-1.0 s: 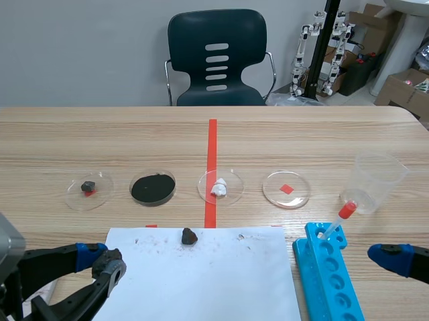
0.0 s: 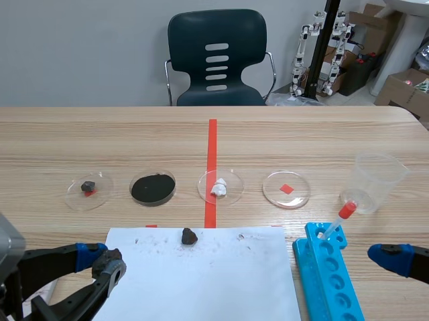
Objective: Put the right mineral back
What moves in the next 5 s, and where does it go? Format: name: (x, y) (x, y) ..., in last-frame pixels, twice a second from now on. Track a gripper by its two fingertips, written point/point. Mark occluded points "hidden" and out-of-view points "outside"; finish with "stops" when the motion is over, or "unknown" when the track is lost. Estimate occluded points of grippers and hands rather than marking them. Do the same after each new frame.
dark gray mineral chunk: (107, 263) (154, 251) (200, 238) (231, 225) (248, 228) (257, 235) (257, 235) (254, 233) stops
robot's left gripper: (89, 271)/(98, 279) (91, 255)/(101, 262) (180, 237)/(188, 244) (222, 220)/(228, 227) (245, 230)/(251, 235) (252, 239)/(258, 245) (252, 236)/(258, 242) (238, 225)/(273, 256) (233, 200)/(269, 240) (124, 169)/(173, 208) (39, 220)/(100, 265)

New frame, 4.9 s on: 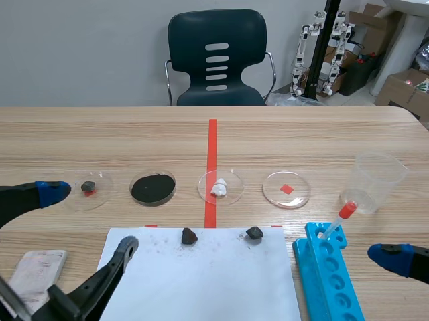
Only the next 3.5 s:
robot's left gripper: (51, 209)/(110, 253) (24, 233)/(86, 279) stops

